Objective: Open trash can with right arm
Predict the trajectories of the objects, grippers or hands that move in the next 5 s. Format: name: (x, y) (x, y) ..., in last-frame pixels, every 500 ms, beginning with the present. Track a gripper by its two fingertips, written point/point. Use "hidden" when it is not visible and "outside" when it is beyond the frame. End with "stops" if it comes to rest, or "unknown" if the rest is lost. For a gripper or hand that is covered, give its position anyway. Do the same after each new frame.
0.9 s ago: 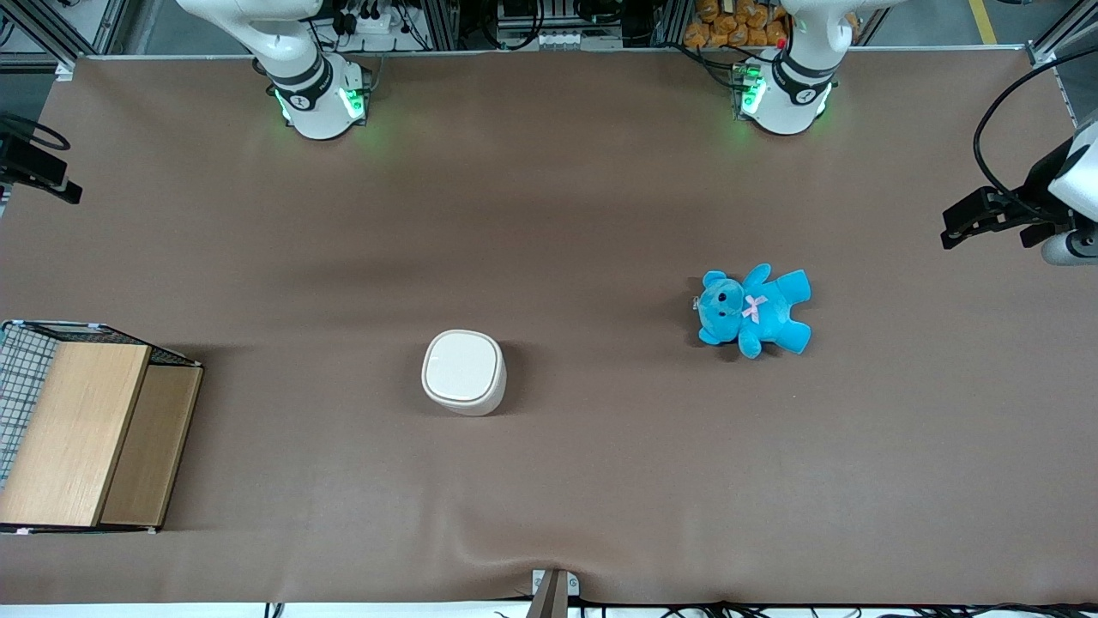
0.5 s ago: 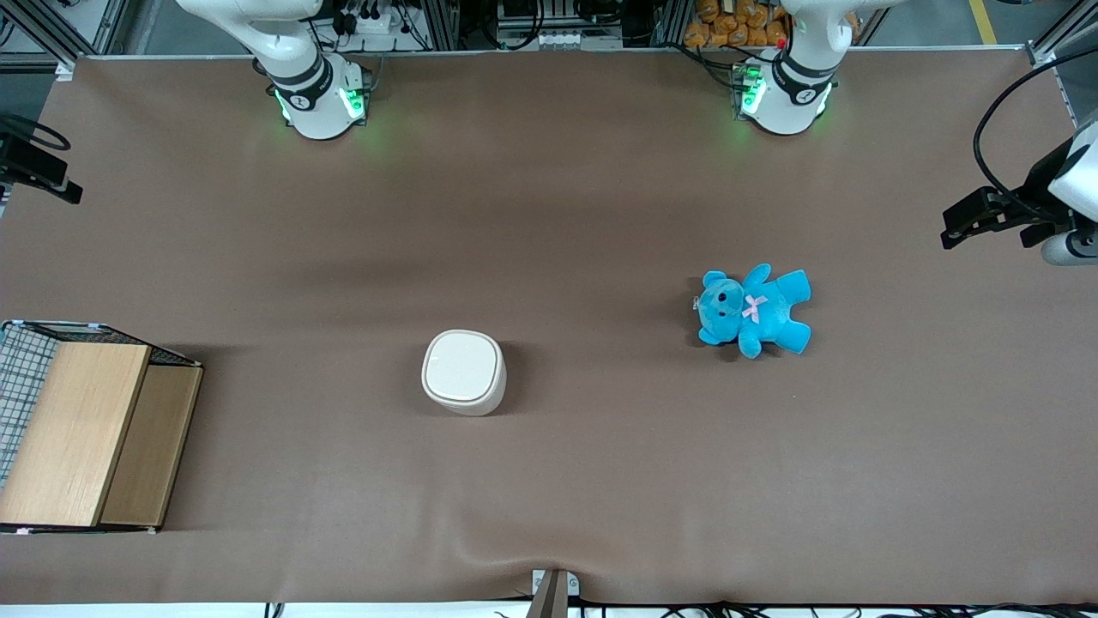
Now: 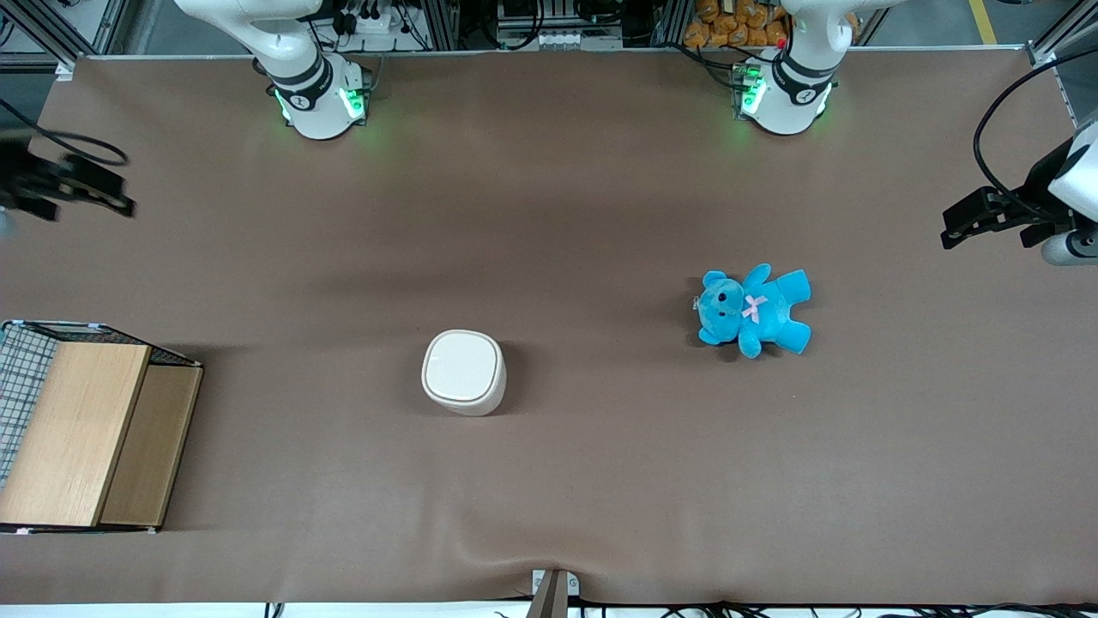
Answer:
gripper: (61, 215)/(132, 211) (200, 277)/(264, 272) (326, 316)/(349, 314) (387, 351)/(387, 351) (422, 362)/(422, 362) (434, 356)/(435, 357) (437, 356)/(437, 356) (437, 357)/(437, 357) (417, 338)/(417, 339) (292, 338)/(293, 338) (178, 316)/(179, 316)

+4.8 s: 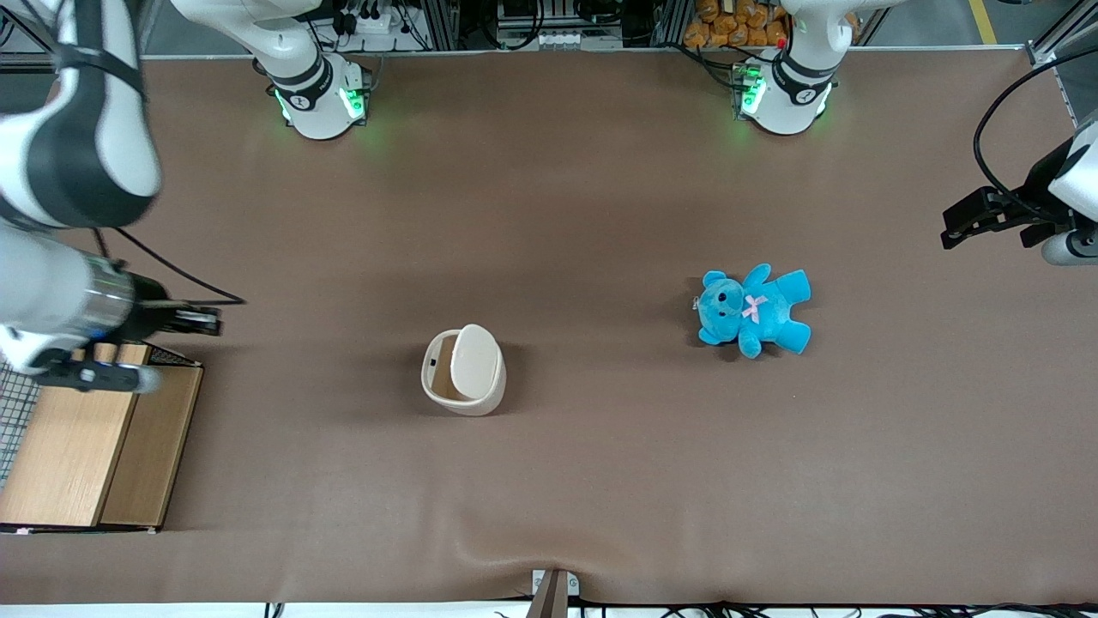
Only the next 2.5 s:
gripper: (215, 327)/(216, 327) (105, 271)/(106, 271) (52, 207)/(94, 208) (7, 172)/(80, 176) outside/(68, 181) outside/(66, 181)

